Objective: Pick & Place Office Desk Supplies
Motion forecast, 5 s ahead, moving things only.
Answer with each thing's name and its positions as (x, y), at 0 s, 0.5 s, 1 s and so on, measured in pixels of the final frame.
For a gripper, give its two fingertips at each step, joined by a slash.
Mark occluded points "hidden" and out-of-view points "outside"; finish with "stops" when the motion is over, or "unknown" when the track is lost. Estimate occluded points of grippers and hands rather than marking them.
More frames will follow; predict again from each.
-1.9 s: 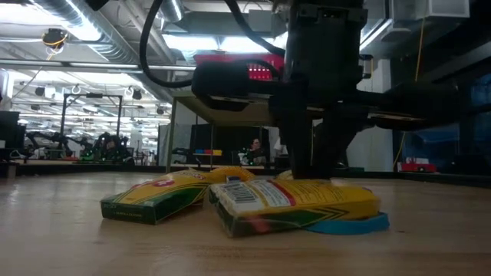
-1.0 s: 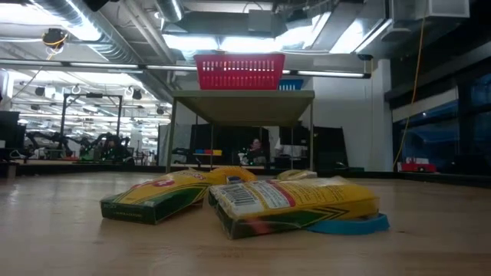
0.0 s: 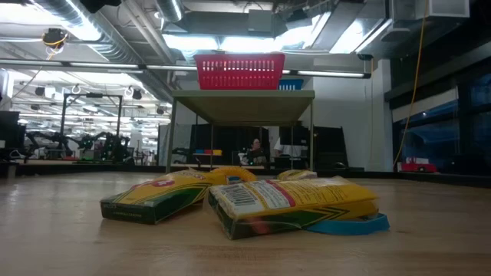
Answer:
robot's left gripper: (117, 2)/outside (117, 2)/outside (119, 3)/outside (119, 3)/outside (122, 4)/outside (136, 14)/outside (115, 40)/(99, 14) (105, 33)/(90, 7) (110, 27)/outside (120, 17)/outside (133, 16)/outside
robot's right gripper: outside (250, 32)/(250, 32) (265, 52)/(265, 52) (268, 64)/(271, 65) (258, 58)/(274, 61) (247, 25)/(262, 34) outside outside/(262, 1) (251, 92)/(279, 94) (243, 138)/(262, 134) (242, 161)/(258, 158)

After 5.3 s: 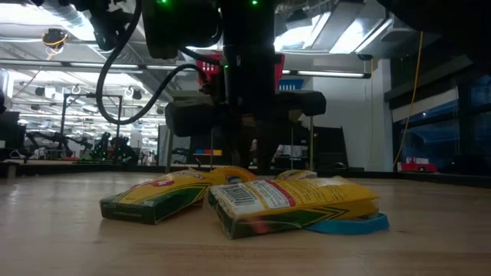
blue rubber wristband: (234, 180) hidden hidden hidden (239, 140) hidden hidden (275, 48) hidden hidden hidden
purple band: hidden hidden hidden hidden (252, 172) (245, 189) stops
robot's left gripper: (135, 18)/outside (136, 14)/outside (140, 7)/outside (139, 2)/outside outside outside outside outside outside outside outside
robot's right gripper: (243, 158)/(257, 154) (226, 172)/(241, 168) (213, 174)/(228, 171) (215, 173)/(223, 171) (234, 153)/(234, 153) outside outside (263, 31)/(263, 31) (264, 56)/(265, 56) (253, 52)/(269, 56) outside

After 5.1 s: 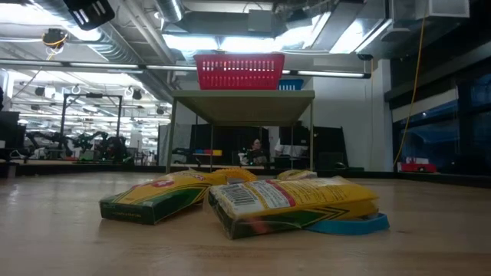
blue rubber wristband: hidden hidden hidden hidden hidden hidden (270, 143) (270, 58) (287, 27) hidden hidden
robot's right gripper: outside (242, 97)/(262, 98) (243, 136)/(267, 132) (241, 155)/(264, 150) (249, 168)/(265, 164) (258, 163)/(259, 163) (261, 121)/(261, 121) (250, 20)/(250, 20) (267, 13)/(267, 13) (263, 49)/(263, 49) (260, 60)/(262, 60)

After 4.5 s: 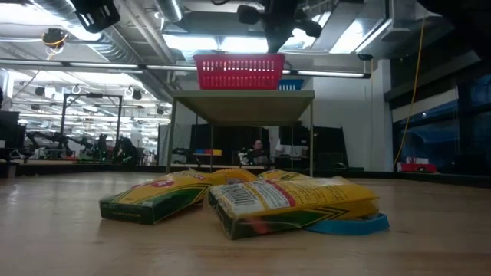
yellow-green crayon box with barcode: (292, 206) (292, 206) (292, 206) (292, 206) (292, 206) (292, 206) (289, 206) (286, 206) (284, 206) (284, 206) (328, 198)
blue rubber wristband: (344, 223) (344, 223) (344, 223) (344, 223) (344, 223) (344, 223) (344, 223) (344, 222) (345, 222) (349, 223) (356, 146)
robot's right gripper: (263, 49)/(263, 49) (260, 60)/(262, 60) (253, 57)/(270, 59) (259, 3)/(278, 11) outside/(344, 11) (351, 36)/(401, 49) (365, 115)/(410, 120) (339, 153)/(377, 155) (353, 184)/(388, 182) (356, 186)/(370, 186) (364, 104)/(365, 104)

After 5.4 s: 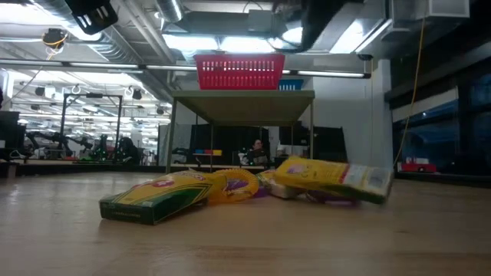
yellow-green crayon box with barcode: (334, 179) (330, 191) (329, 195) (329, 195) (329, 195) (329, 195) (329, 195) (329, 195) (329, 195) (334, 195) (356, 196)
yellow-green crayon box: (160, 197) (160, 197) (160, 197) (160, 197) (160, 197) (160, 197) (160, 197) (160, 197) (160, 197) (173, 197) (211, 203)
blue rubber wristband: (285, 38) (293, 22) (293, 53) hidden hidden hidden hidden hidden hidden hidden hidden
orange spiral coil band: (232, 186) (232, 186) (232, 186) (232, 186) (232, 186) (232, 186) (232, 186) (232, 186) (232, 186) (246, 187) (265, 191)
robot's left gripper: outside outside (97, 4)/outside (103, 9)/outside (103, 10)/outside (103, 11)/outside (100, 15)/outside (97, 10)/outside (100, 4)/outside (98, 1)/outside (99, 0)/outside
robot's right gripper: (298, 39)/(298, 39) (267, 21)/(267, 21) (285, 41)/(285, 41) (280, 60)/(280, 60) (272, 61)/(283, 62) (262, 31)/(278, 35) (221, 1)/(241, 14) (179, 94)/(192, 99) (138, 133)/(142, 135) (200, 172)/(201, 172) (228, 146)/(228, 146)

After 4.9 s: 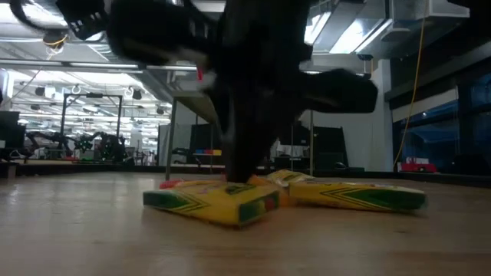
yellow-green crayon box: (213, 202) (206, 203) (206, 203) (206, 203) (203, 203) (196, 202) (189, 201) stops
robot's left gripper: (99, 0)/outside outside outside outside outside outside outside (97, 11)/outside (102, 16)/outside stops
robot's right gripper: (238, 161)/(238, 161) (194, 99)/(195, 99) (174, 129)/(189, 134) (175, 163)/(206, 169) (179, 180)/(197, 183) (138, 105)/(138, 105) outside (245, 33)/(245, 33) (257, 65)/(257, 65) (256, 76)/(261, 77) (257, 65)/(270, 67)

